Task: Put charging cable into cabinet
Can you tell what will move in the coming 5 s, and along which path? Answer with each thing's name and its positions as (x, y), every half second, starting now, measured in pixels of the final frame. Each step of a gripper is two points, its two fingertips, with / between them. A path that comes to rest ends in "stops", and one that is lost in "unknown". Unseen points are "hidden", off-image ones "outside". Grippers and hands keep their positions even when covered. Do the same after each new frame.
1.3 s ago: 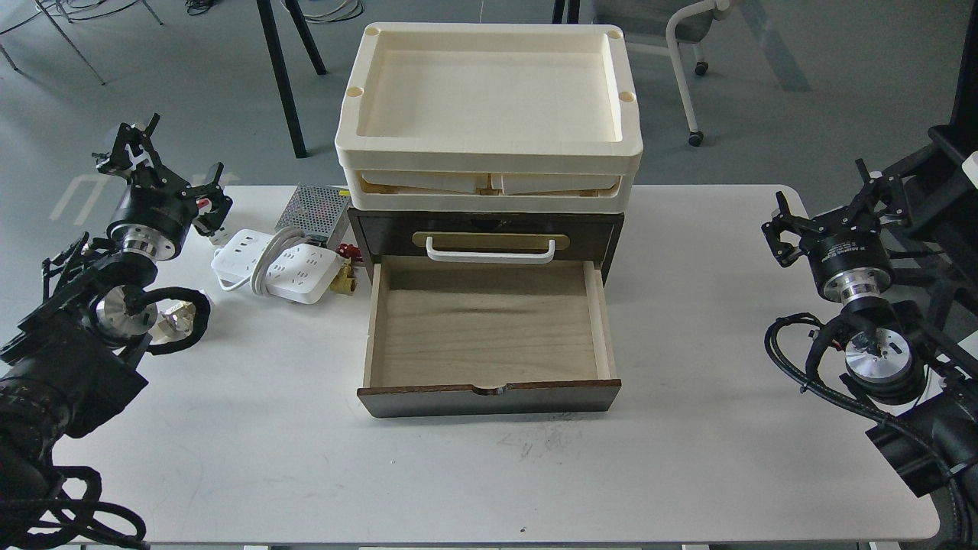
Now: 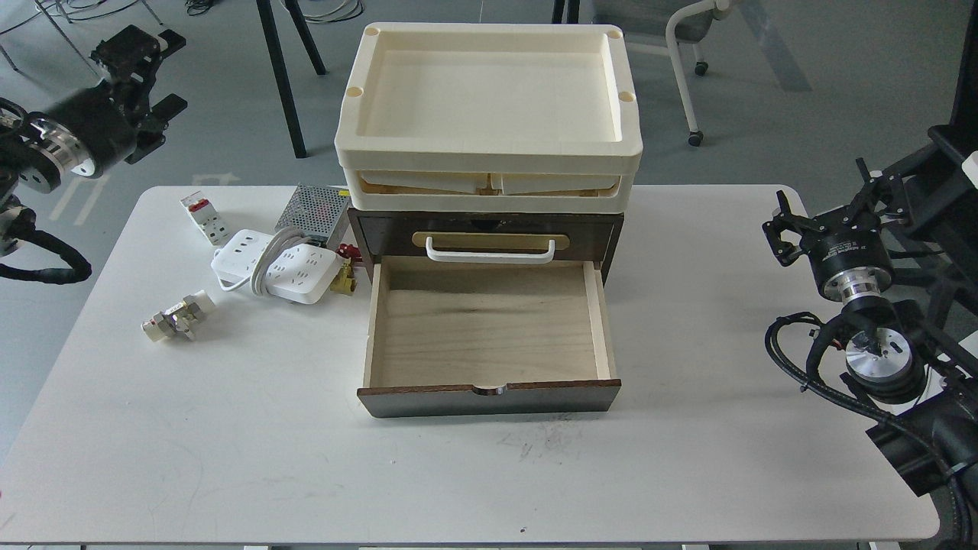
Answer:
white power strip with coiled cable: (278, 266) (278, 266) (278, 266) (279, 266) (277, 264) (255, 241) (182, 171) (96, 108) hidden hidden (502, 266)
robot's left gripper: (166, 46)/(176, 109) (237, 191)/(192, 208) (277, 251)/(236, 247) (275, 255)/(241, 250) (269, 259)/(260, 257) (256, 245)/(253, 245) (185, 188)/(181, 188) outside outside (439, 48)/(437, 46) (500, 251)/(498, 247)

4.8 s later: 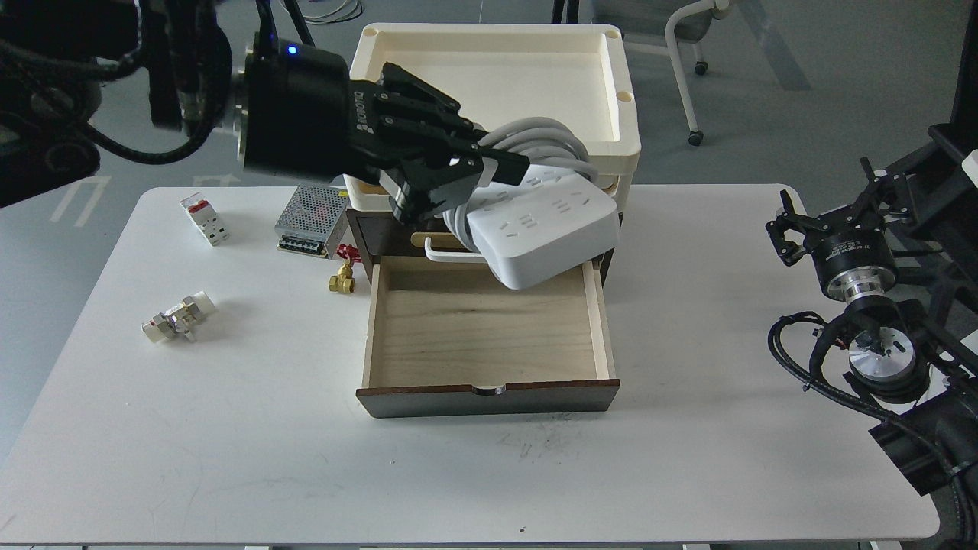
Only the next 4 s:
white power strip with coiled cable: (523, 206) (481, 326) (483, 333) (484, 323) (473, 320) (460, 322) stops
robot's left gripper: (500, 146)/(498, 142) (474, 314)/(473, 310) (469, 334)/(468, 329) (481, 323)/(478, 319) (465, 307)/(460, 297) (488, 325)/(468, 282) (517, 184)/(489, 168) outside (158, 44)/(232, 96)

